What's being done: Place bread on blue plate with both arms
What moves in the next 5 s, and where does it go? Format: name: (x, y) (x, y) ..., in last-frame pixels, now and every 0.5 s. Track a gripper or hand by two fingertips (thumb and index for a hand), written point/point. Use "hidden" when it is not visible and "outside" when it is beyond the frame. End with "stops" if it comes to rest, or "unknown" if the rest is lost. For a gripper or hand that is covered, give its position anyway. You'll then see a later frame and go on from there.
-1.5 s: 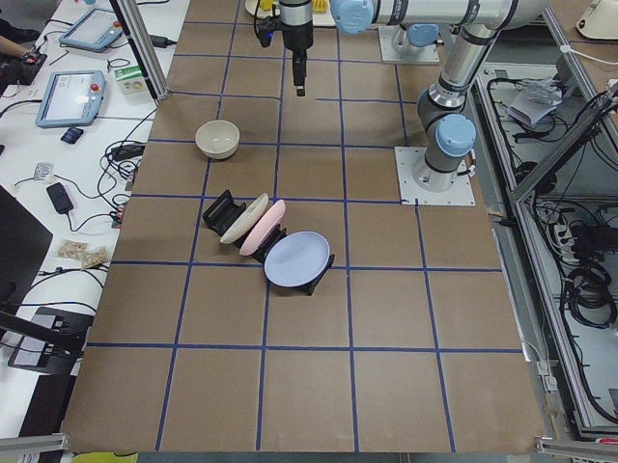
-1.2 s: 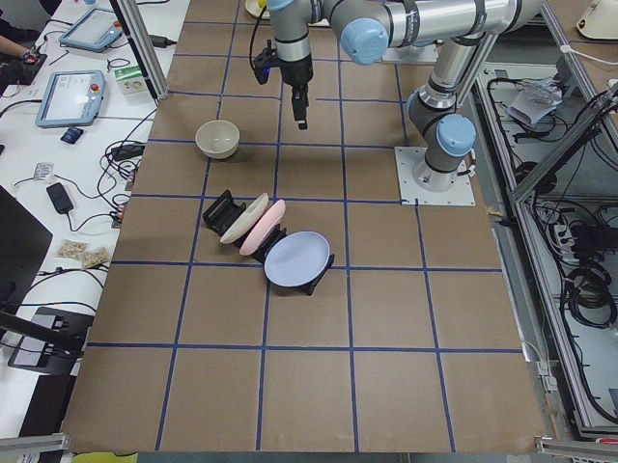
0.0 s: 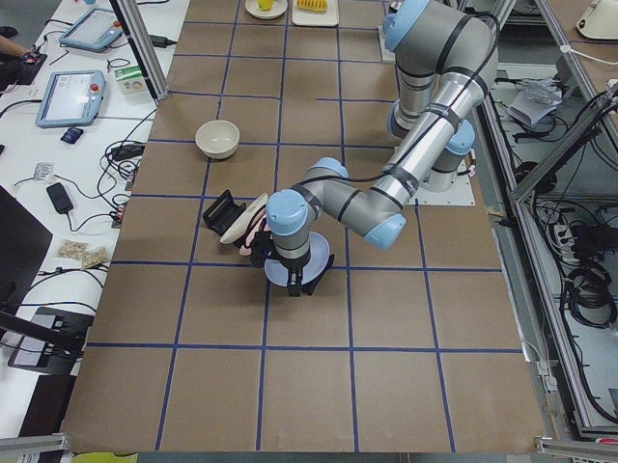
blue plate: (297, 258) (297, 258) (297, 258) (297, 258) (311, 243) (326, 226) (325, 198) (307, 157) (290, 117) (280, 94) (285, 87)
robot's left gripper: (298, 290)/(301, 260) (291, 298)/(292, 268) (290, 297)/(290, 272) (288, 287)/(288, 287) (290, 284)/(290, 284) (313, 260)/(313, 260) (316, 219)/(316, 219) (308, 176)/(308, 176) (279, 129)/(279, 129) (276, 108)/(276, 108) (281, 105)/(281, 105)
robot's right gripper: outside outside outside (310, 6)/outside (312, 11)/(315, 2) (313, 6)/(314, 5) outside outside outside outside outside

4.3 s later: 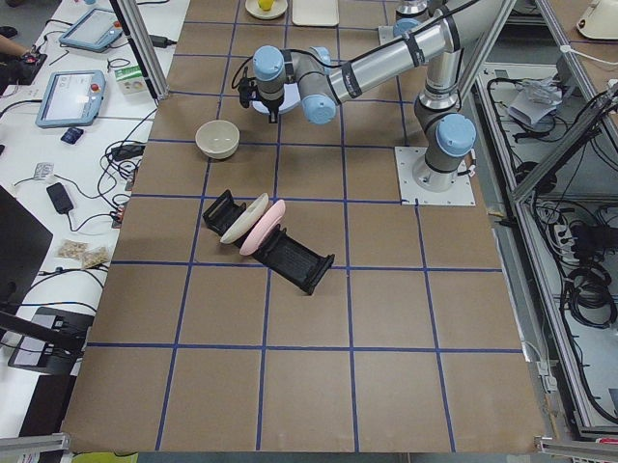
blue plate: (277, 97) (283, 90) stops
yellow ridged bread: hidden hidden hidden (274, 17) (277, 45) (280, 74) (283, 88) (285, 95) stops
human hand: outside outside outside (68, 387)/(130, 368) (68, 388)/(131, 368) (69, 389)/(131, 368) (54, 428)/(114, 408) (41, 460)/(99, 440) outside outside outside
robot's left gripper: (274, 114)/(274, 114) (278, 106)/(278, 106) (280, 107)/(280, 98) (273, 110)/(274, 89) (283, 97)/(287, 78) (284, 88)/(289, 70) (285, 85)/(289, 66) stops
robot's right gripper: outside outside (283, 3)/(284, 2) (277, 26)/(277, 24) (279, 61)/(279, 59) (283, 86)/(283, 85) (286, 94)/(286, 92) (286, 96)/(286, 84) (284, 79)/(285, 66) (282, 29)/(285, 17) (290, 1)/outside

